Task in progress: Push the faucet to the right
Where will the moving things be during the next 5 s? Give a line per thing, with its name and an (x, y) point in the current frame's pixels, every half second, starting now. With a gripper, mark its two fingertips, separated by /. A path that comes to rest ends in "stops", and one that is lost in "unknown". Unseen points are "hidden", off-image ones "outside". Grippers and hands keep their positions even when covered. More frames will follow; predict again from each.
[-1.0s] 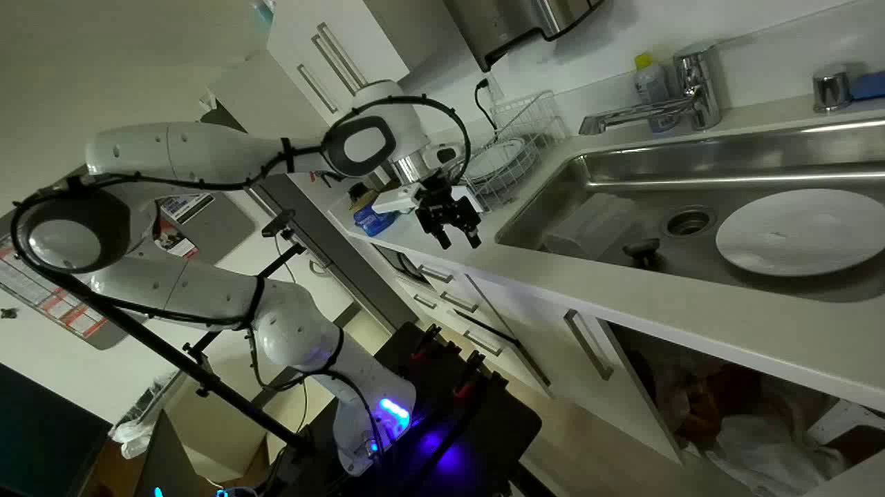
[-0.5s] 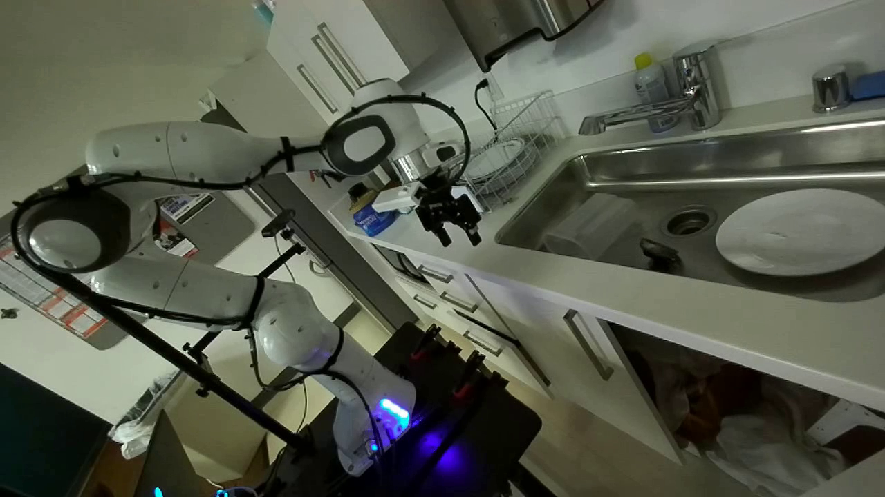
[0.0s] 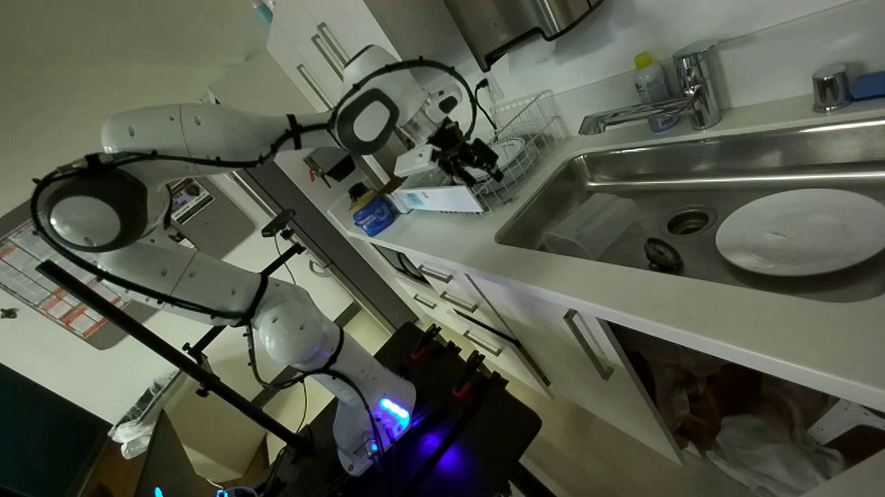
chrome faucet: (669, 101) (669, 101) (669, 101) (669, 101) (669, 101) (669, 101) (669, 101) (672, 101) (680, 100) (686, 98) (691, 96)
dark sink stopper: (664, 255) (653, 254) (643, 251) (658, 253) (661, 254) (648, 253) (652, 253) stops
gripper: (501, 180)/(475, 185) (541, 146)/(514, 156) (542, 146)/(516, 155) (558, 129)/(534, 136) (574, 119)/(557, 124) (575, 119)/(572, 120) (589, 121)/(589, 121) (600, 122)/(600, 122) (625, 125)/(625, 125) (660, 124)/(659, 124) (698, 109)/(697, 109)

